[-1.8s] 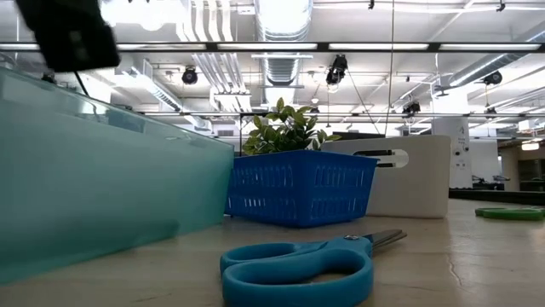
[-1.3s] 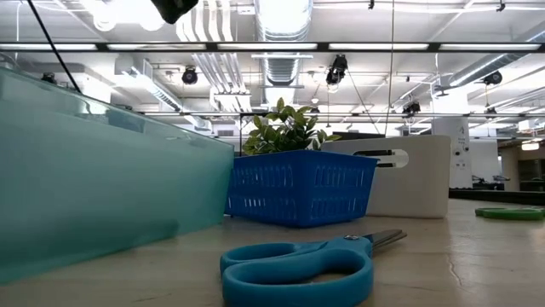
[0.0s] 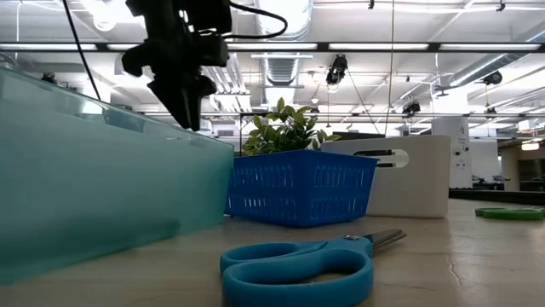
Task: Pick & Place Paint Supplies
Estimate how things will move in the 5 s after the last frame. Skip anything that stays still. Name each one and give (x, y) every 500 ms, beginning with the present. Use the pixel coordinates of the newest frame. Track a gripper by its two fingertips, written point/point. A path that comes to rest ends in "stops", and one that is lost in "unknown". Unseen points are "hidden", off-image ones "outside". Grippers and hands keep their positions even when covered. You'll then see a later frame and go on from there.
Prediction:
gray paint bottle: hidden hidden hidden hidden hidden hidden hidden hidden hidden (243, 87) (264, 108)
robot's left gripper: (195, 131)/(186, 128) (201, 138)/(192, 135) (208, 138)/(200, 134) (205, 135)/(197, 130) (220, 115)/(213, 108) (221, 115)/(211, 108) (204, 139)/(190, 132) (201, 153)/(188, 148) (200, 151)/(195, 149) (231, 88)/(227, 83) (274, 76)/(274, 67)

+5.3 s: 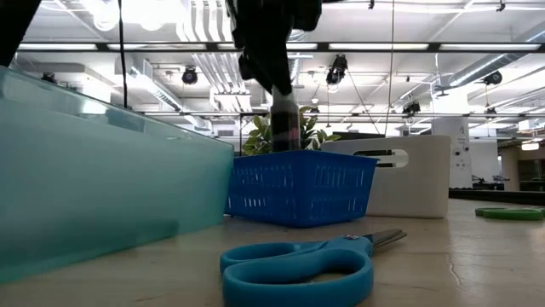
gray paint bottle: (285, 129) (282, 150) (280, 167) (281, 169) stops
robot's left gripper: (283, 98)/(285, 91) (281, 126)/(285, 121) (279, 135)/(284, 128) (282, 108)/(288, 94) outside outside outside outside stops
robot's right gripper: outside outside outside outside outside outside outside outside/(522, 61) outside outside/(543, 97) outside

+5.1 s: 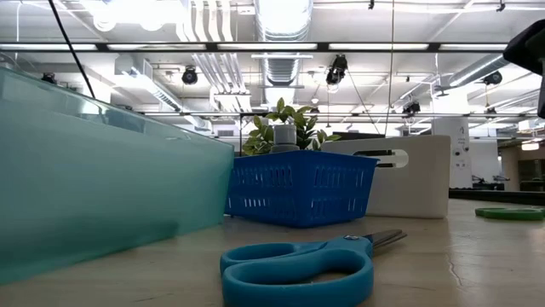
dark red paint bottle: hidden hidden (343, 48) (335, 117) (324, 154) (327, 166) stops
robot's right gripper: outside outside/(543, 96) (351, 9)/(347, 22) (337, 81)/(334, 88) (324, 122)/(321, 126) (329, 131)/(326, 134) (331, 132)/(325, 138) (345, 91)/(340, 106) outside/(353, 29) outside outside

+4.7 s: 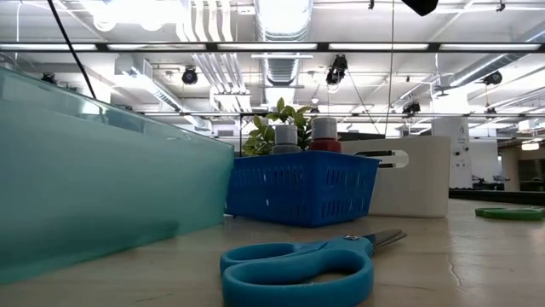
yellow paint bottle: hidden hidden hidden hidden (260, 67) (278, 92) (287, 107) (264, 126) (257, 158) (258, 167) (259, 167)
robot's left gripper: outside outside outside (151, 7)/outside (246, 36)/(245, 19) (266, 63)/(269, 49) (275, 81)/(280, 69) (253, 93)/(255, 83) (244, 132)/(247, 126) (253, 136)/(257, 129) (253, 133)/(259, 122)
robot's right gripper: outside outside outside outside/(376, 2) outside outside outside outside stops

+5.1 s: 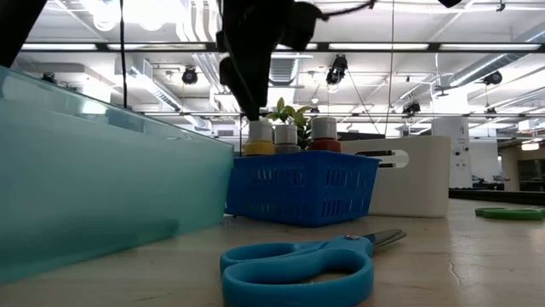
orange-red paint bottle: hidden hidden hidden hidden hidden hidden hidden hidden hidden (339, 120) (338, 38)
robot's left gripper: (254, 124)/(260, 111) (255, 73)/(260, 54) (229, 55)/(239, 46) (226, 61)/(240, 54) (218, 63)/(229, 59) (214, 57)/(224, 51) (212, 48)/(222, 41) (211, 48)/(222, 41) (211, 48)/(221, 41) (207, 48)/(215, 43) (204, 45)/(217, 39)
robot's right gripper: outside outside (371, 18)/(374, 35) (339, 106)/(349, 121) (326, 132)/(332, 139) (328, 134)/(321, 136) (328, 146)/(319, 147) (329, 159)/(321, 161) (328, 160)/(325, 161) (345, 101)/(344, 105) outside/(355, 5)

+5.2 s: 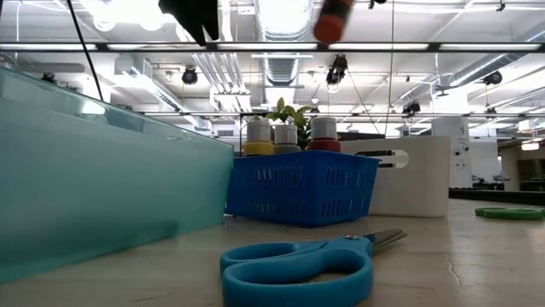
orange-red paint bottle: (337, 5) (287, 26) (288, 85) (298, 131) (301, 154) (299, 161) stops
robot's left gripper: (203, 45)/(216, 40) (184, 35)/(196, 31) (164, 32)/(171, 28) (155, 46)/(163, 40) (161, 44)/(169, 37) (161, 44)/(169, 37) (161, 44)/(169, 37) (161, 45)/(169, 38) (186, 84)/(198, 77) (200, 148)/(211, 146) (194, 177)/(203, 178)
robot's right gripper: outside outside/(291, 9) (288, 53)/(295, 63) (298, 101)/(304, 108) (291, 117)/(297, 124) (292, 125)/(300, 135) (278, 91)/(291, 109) outside/(300, 21) outside outside outside

